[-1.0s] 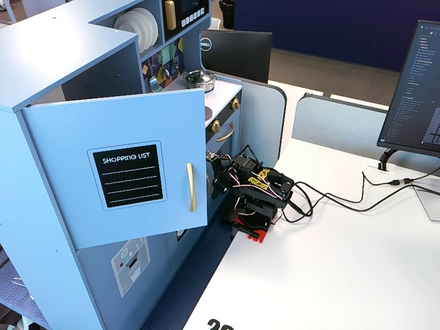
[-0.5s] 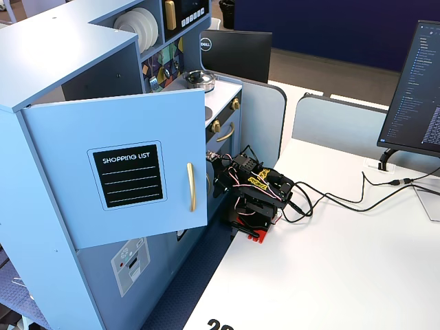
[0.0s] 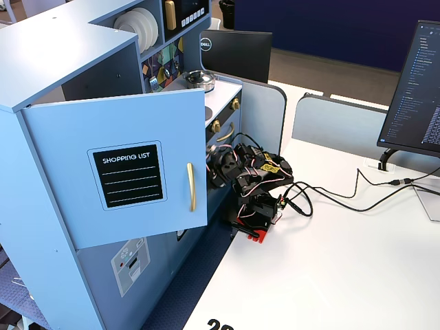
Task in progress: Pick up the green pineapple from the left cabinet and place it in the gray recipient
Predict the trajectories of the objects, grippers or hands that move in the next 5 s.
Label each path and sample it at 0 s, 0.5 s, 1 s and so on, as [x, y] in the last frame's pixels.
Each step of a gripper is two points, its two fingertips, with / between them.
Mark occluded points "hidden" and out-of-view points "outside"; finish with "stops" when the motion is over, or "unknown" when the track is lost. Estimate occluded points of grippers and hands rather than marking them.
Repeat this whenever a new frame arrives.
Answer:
black robot gripper: [197, 195]/[194, 188] [185, 175]/[188, 163] [176, 179]/[179, 166] [165, 180]/[168, 167] [156, 180]/[160, 166] [150, 179]/[154, 165] [144, 178]/[148, 165] [138, 178]/[143, 168] [138, 174]/[142, 167] [156, 157]/[161, 150] [175, 140]/[181, 133]

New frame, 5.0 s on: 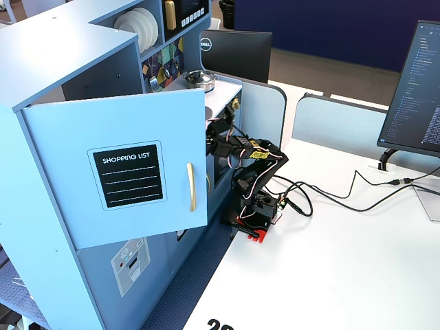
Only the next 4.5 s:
green toy pineapple: hidden hidden [179, 78] [161, 88] hidden hidden hidden hidden hidden hidden
black robot gripper: [175, 140]/[181, 133] [174, 101]/[182, 95] [166, 81]/[174, 75] [150, 95]/[157, 89] [146, 102]/[155, 95] [153, 107]/[163, 98] [180, 133]/[186, 125] [201, 182]/[201, 178] [209, 196]/[207, 193] [213, 201]/[211, 199]

